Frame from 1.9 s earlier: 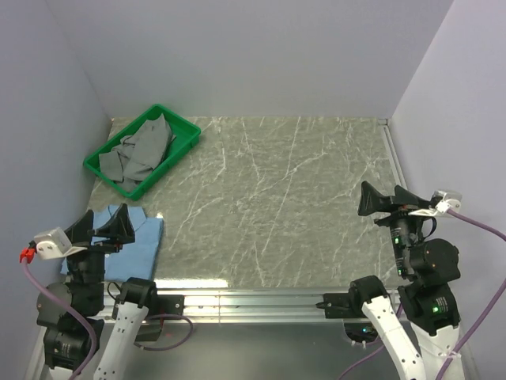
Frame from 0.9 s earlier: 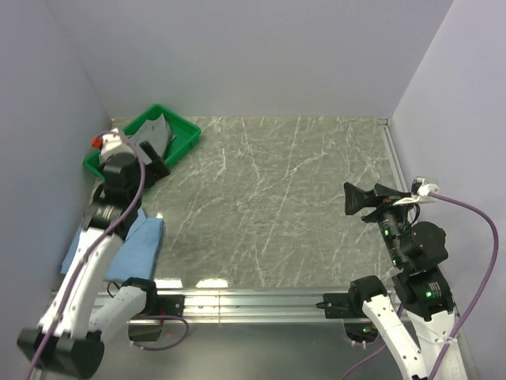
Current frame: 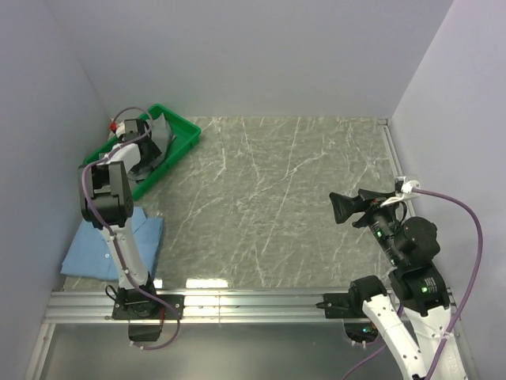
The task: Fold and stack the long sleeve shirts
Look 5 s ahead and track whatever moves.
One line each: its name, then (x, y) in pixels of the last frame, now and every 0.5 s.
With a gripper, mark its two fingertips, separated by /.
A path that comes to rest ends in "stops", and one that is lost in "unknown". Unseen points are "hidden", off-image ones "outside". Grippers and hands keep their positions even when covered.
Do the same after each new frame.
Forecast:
grey long sleeve shirt: (140, 154) (181, 158) (222, 162) (260, 186) (261, 187) (261, 187) (263, 189) (270, 195) stops
robot's left gripper: (137, 169)/(153, 157) (139, 144)/(139, 144) (171, 39)/(172, 39) (211, 145)/(234, 144) (205, 184)/(227, 182) (225, 211)/(241, 208) (230, 220)/(232, 220) (228, 225)/(232, 224) (220, 189)/(239, 185) (248, 189)/(264, 189) (247, 187)/(247, 187)
robot's right gripper: (331, 191)/(356, 188) (330, 193)/(355, 190) (333, 192)/(358, 188) (327, 189)/(353, 187) (286, 203)/(309, 203) (262, 198)/(286, 195) (309, 191)/(326, 194) (335, 166)/(353, 177) (300, 207)/(317, 215) (293, 220)/(309, 229) (289, 230)/(292, 232)

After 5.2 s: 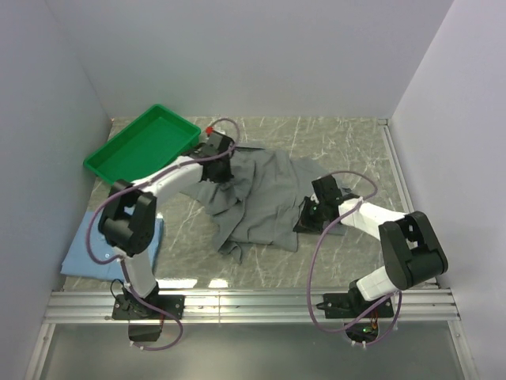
grey long sleeve shirt: (264, 196) (268, 191) (261, 191) (260, 192) (258, 194) (255, 199) (248, 207) stops
robot's left gripper: (228, 179)/(228, 179) (190, 204)/(190, 204) (186, 223)/(194, 220) (191, 179)/(211, 172) (205, 187)/(222, 181) (207, 208)/(216, 203) (197, 222)/(207, 215) stops
robot's right gripper: (295, 229)/(295, 229) (321, 179)/(321, 179) (306, 171)/(321, 175) (340, 183)/(354, 193) (332, 186)/(344, 195) (346, 169)/(346, 169) (343, 138)/(358, 146) (325, 161)/(337, 169) (325, 163)/(325, 163) (337, 89)/(337, 89) (354, 149)/(362, 149)

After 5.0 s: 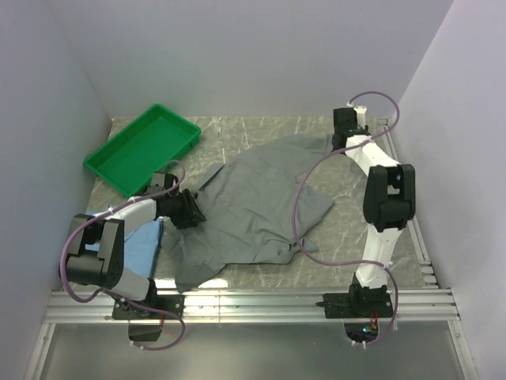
grey long sleeve shirt: (251, 209) (249, 211) (249, 211) (249, 211) (249, 211) (248, 210) (247, 213) (242, 221) stops
robot's right gripper: (354, 151)/(363, 151) (351, 141)/(364, 150) (334, 134)/(342, 146) (332, 134)/(336, 143) (334, 133)/(334, 133) (315, 114)/(315, 114) (329, 175)/(329, 175) (296, 189)/(308, 193) (341, 162)/(352, 169) (319, 167)/(333, 170) (324, 174)/(327, 174)

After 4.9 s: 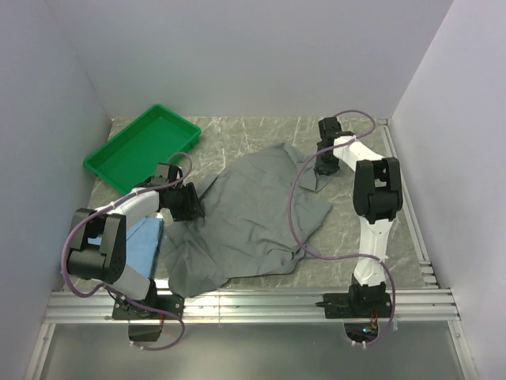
grey long sleeve shirt: (244, 218) (245, 218) (250, 215) (251, 215) (251, 215) (251, 215) (250, 213) (247, 199) stops
robot's left gripper: (192, 218)/(204, 214) (192, 220)/(204, 215) (192, 219)/(204, 215) (192, 219)/(204, 214) (189, 216)/(205, 210) (193, 192)/(212, 186) (199, 195)/(211, 191) (189, 186)/(202, 180) (195, 177)/(217, 171) (198, 192)/(220, 189) (197, 194)/(218, 190)
robot's right gripper: (321, 173)/(327, 174) (332, 175)/(332, 175) (351, 160)/(351, 160) (355, 158)/(365, 165) (321, 166)/(331, 175) (317, 206)/(329, 217) (310, 218)/(311, 220) (308, 158)/(318, 165) (320, 203)/(335, 213) (315, 203)/(328, 219) (312, 205)/(320, 219)

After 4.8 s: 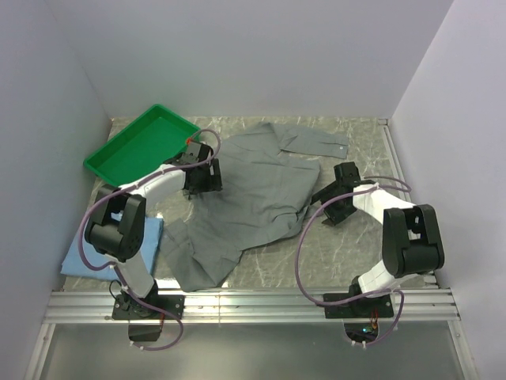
robot's left gripper: (197, 192)/(219, 189) (196, 197)/(217, 194) (190, 196)/(209, 191) (188, 197)/(208, 192) (180, 211)/(201, 207) (187, 198)/(208, 194) (189, 204)/(209, 200) (187, 206)/(207, 203) (181, 207)/(200, 201) (194, 199)/(215, 199) (277, 219)/(286, 245)
robot's right gripper: (313, 205)/(323, 221) (316, 213)/(316, 213) (340, 180)/(340, 180) (333, 242)/(336, 244) (331, 211)/(347, 221) (328, 214)/(344, 222) (321, 203)/(332, 208) (336, 205)/(336, 205) (353, 235)/(353, 235) (341, 203)/(355, 215) (339, 202)/(356, 216)

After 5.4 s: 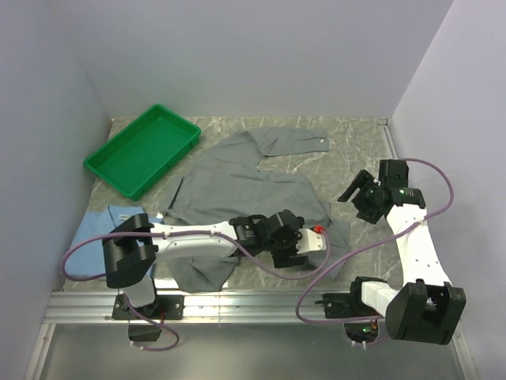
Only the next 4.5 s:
grey long sleeve shirt: (244, 207) (245, 204) (247, 201) (249, 198) (246, 196) (242, 195) (239, 192) (245, 198) (252, 207) (252, 207)
robot's left gripper: (292, 235)/(294, 260) (299, 250)/(299, 250) (303, 196)/(303, 196) (301, 187)/(301, 187) (301, 170)/(301, 170) (300, 166)/(300, 166) (289, 177)/(289, 177) (284, 221)/(284, 221) (278, 261)/(279, 280) (242, 198)/(259, 211)
robot's right gripper: (340, 199)/(357, 214) (341, 200)/(356, 215) (343, 199)/(359, 215) (358, 195)/(375, 215) (341, 229)/(352, 243) (314, 214)/(323, 227) (316, 171)/(322, 181) (334, 155)/(342, 165) (334, 193)/(348, 205) (337, 198)/(350, 212)

